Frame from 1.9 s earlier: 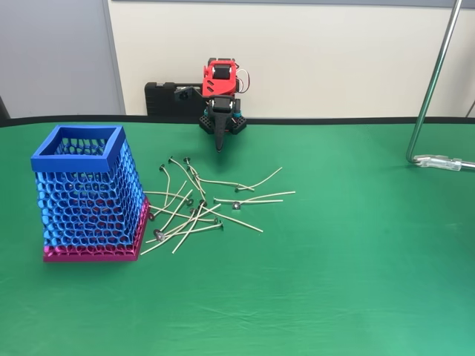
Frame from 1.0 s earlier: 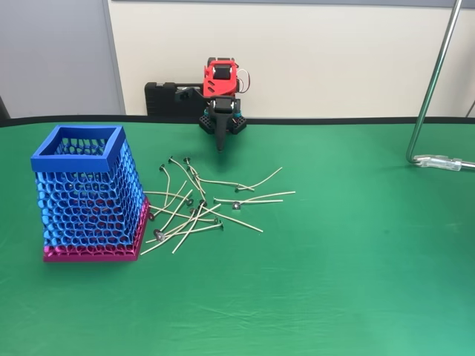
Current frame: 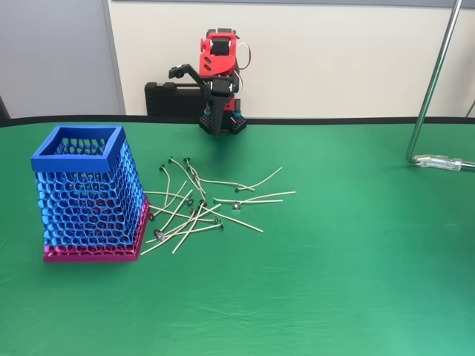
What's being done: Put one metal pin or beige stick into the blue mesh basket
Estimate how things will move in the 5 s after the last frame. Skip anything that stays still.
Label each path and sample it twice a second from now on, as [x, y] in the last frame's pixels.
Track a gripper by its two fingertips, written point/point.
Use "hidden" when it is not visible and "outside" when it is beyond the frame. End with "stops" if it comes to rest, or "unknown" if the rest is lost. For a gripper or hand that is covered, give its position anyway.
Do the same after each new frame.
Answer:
gripper: [217, 136]/[217, 136] [217, 142]/[217, 142] [212, 154]/[212, 154] [220, 168]/[220, 168] [212, 172]/[212, 172] [210, 179]/[212, 179] [211, 187]/[223, 187] [211, 191]/[227, 192] [207, 192]/[221, 194] [207, 198]/[221, 199] [208, 200]/[222, 201]

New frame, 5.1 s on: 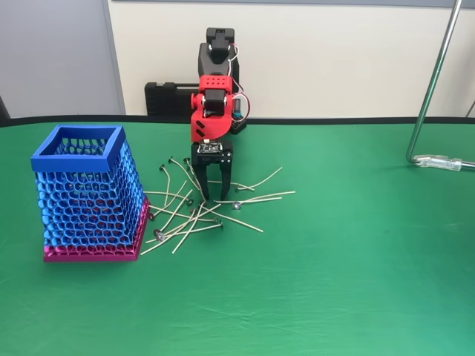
beige wick with metal tab: [247, 200] [247, 200] [248, 199] [253, 171] [250, 129] [200, 96] [150, 62] [112, 48] [90, 62] [76, 75] hidden
gripper: [208, 200]/[221, 201] [209, 199]/[215, 199] [210, 198]/[210, 198] [224, 184]/[224, 184] [223, 133]/[223, 133] [180, 85]/[180, 85] [136, 61]/[136, 61] [107, 74]/[107, 74] [92, 87]/[92, 87] [78, 100]/[78, 100] [74, 98]/[69, 82]

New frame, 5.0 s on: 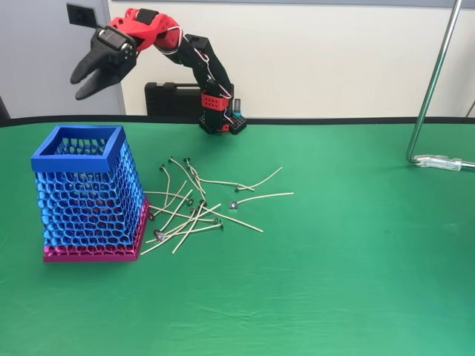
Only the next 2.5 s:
gripper: [74, 98]/[69, 82] [99, 86]/[99, 86] [185, 101]/[185, 101] [225, 122]/[225, 122] [222, 152]/[222, 152] [224, 152]/[224, 152]

